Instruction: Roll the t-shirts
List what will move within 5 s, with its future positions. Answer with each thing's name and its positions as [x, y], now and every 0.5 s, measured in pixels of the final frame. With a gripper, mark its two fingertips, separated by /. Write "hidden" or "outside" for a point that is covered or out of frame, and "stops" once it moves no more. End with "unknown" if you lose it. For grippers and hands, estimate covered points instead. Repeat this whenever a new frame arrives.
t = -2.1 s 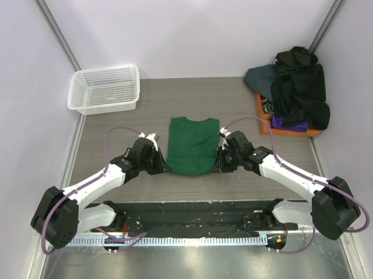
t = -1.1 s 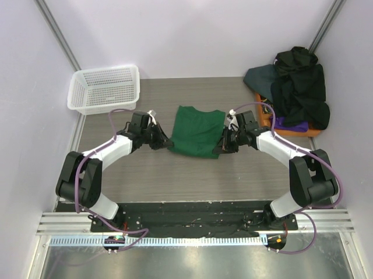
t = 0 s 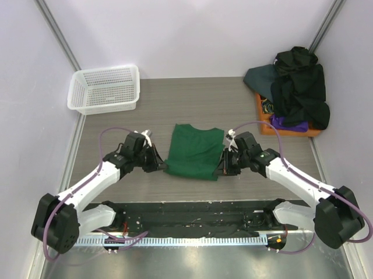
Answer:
green t-shirt: [195, 152] [196, 151] [196, 149] [196, 153] [195, 154] [195, 153] [196, 148] [197, 144] [196, 142] [196, 142] [194, 140]
robot's left gripper: [167, 167]/[167, 167] [172, 152]/[172, 152] [170, 155]/[170, 155] [164, 168]/[165, 168] [164, 169]/[165, 169] [167, 163]/[167, 163] [172, 155]/[172, 155] [174, 153]/[175, 153] [173, 153]/[174, 153] [173, 152]/[173, 152] [167, 149]/[173, 146]
robot's right gripper: [215, 174]/[215, 174] [218, 163]/[218, 163] [216, 164]/[216, 164] [212, 184]/[212, 184] [211, 183]/[211, 183] [213, 176]/[213, 176] [216, 168]/[216, 168] [215, 159]/[219, 161] [217, 145]/[221, 146] [196, 154]/[196, 154] [192, 153]/[192, 153]

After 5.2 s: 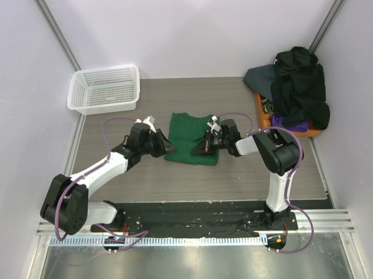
green t-shirt: [193, 139] [193, 139] [194, 138] [194, 138] [194, 138] [194, 138] [199, 143] [203, 146] stops
robot's left gripper: [173, 150]/[176, 148] [183, 150]/[183, 150] [183, 148]/[183, 148] [184, 144]/[184, 144] [182, 140]/[182, 139] [180, 136]/[180, 136] [183, 137]/[183, 137] [186, 136]/[193, 135] [163, 149]/[174, 143] [170, 142]/[176, 137] [176, 137]/[176, 136]
robot's right gripper: [192, 153]/[192, 153] [193, 152]/[193, 152] [197, 149]/[197, 149] [201, 150]/[201, 150] [209, 147]/[209, 147] [214, 148]/[214, 148] [206, 158]/[206, 158] [208, 166]/[208, 166] [208, 165]/[209, 165] [207, 164]/[209, 163] [192, 170]/[208, 163]

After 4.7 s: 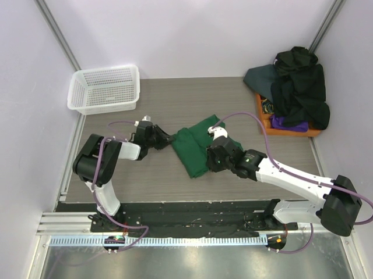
robot's left gripper: [173, 140]/[174, 139] [175, 138]/[175, 137] [174, 137]/[174, 136] [173, 138]/[173, 138] [173, 138]/[174, 138] [158, 130]/[166, 122] [151, 135]/[159, 127] [164, 139]/[171, 133] [177, 139]/[182, 135] [188, 135]/[192, 132] [192, 133]/[196, 130]
robot's right gripper: [207, 164]/[209, 164] [185, 169]/[201, 161] [173, 165]/[187, 155] [181, 158]/[192, 151] [188, 153]/[189, 153] [187, 155]/[188, 154] [187, 154]/[189, 153] [185, 154]/[186, 154] [186, 153]/[187, 153] [190, 150]/[190, 151] [191, 149]/[191, 150]

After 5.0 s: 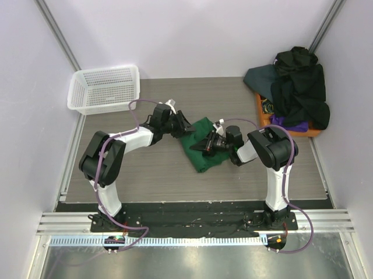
robot's left gripper: [192, 133]/[196, 130] [194, 131]/[198, 128] [195, 131]/[199, 128] [196, 130]/[200, 128] [197, 130]/[200, 128] [197, 130]/[200, 128] [199, 130]/[202, 127] [196, 115]/[201, 113] [176, 132]/[187, 125] [179, 137]/[189, 128] [183, 132]/[189, 126]
robot's right gripper: [191, 149]/[191, 150] [192, 150]/[192, 150] [193, 149]/[194, 150] [195, 147]/[199, 150] [200, 148]/[209, 150] [202, 154]/[202, 154] [206, 161]/[206, 161] stops

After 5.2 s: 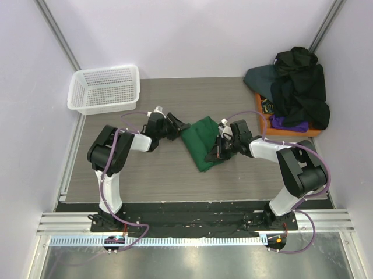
green t-shirt: [206, 143] [207, 142] [206, 143] [205, 144] [205, 144] [204, 145] [205, 144] [205, 144] [205, 147] [200, 148] [196, 147]
robot's left gripper: [184, 132]/[188, 126] [185, 129]/[187, 126] [183, 131]/[186, 129] [184, 131]/[187, 129] [185, 132]/[187, 130] [184, 133]/[186, 131] [183, 135]/[187, 131] [173, 128]/[186, 119] [163, 123]/[175, 113] [165, 131]/[177, 122] [167, 144]/[179, 133]
robot's right gripper: [206, 160]/[206, 160] [204, 157]/[210, 158] [192, 157]/[205, 150] [190, 163]/[201, 151] [189, 157]/[198, 147] [193, 155]/[202, 146] [199, 153]/[202, 150] [199, 153]/[203, 150] [198, 154]/[203, 151] [189, 154]/[194, 152] [185, 154]/[188, 154]

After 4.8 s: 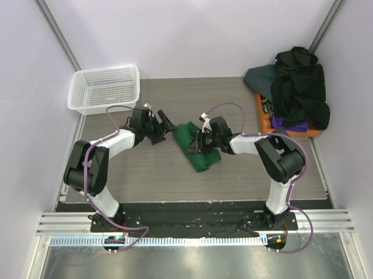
green t-shirt: [197, 146] [195, 148] [194, 149] [195, 151] [195, 151] [194, 151] [194, 151] stops
robot's left gripper: [166, 138]/[177, 129] [171, 140]/[181, 129] [177, 134]/[182, 127] [181, 132]/[183, 130] [181, 132]/[183, 130] [181, 132]/[183, 130] [181, 133]/[183, 131] [180, 134]/[182, 132] stops
robot's right gripper: [187, 153]/[191, 153] [185, 155]/[188, 155] [184, 155]/[187, 156] [183, 156]/[188, 158] [191, 163]/[201, 164] [196, 170]/[203, 169] [199, 170]/[213, 167] [182, 165]/[198, 154] [182, 160]/[194, 149] [182, 159]/[192, 149] [189, 156]/[195, 151]

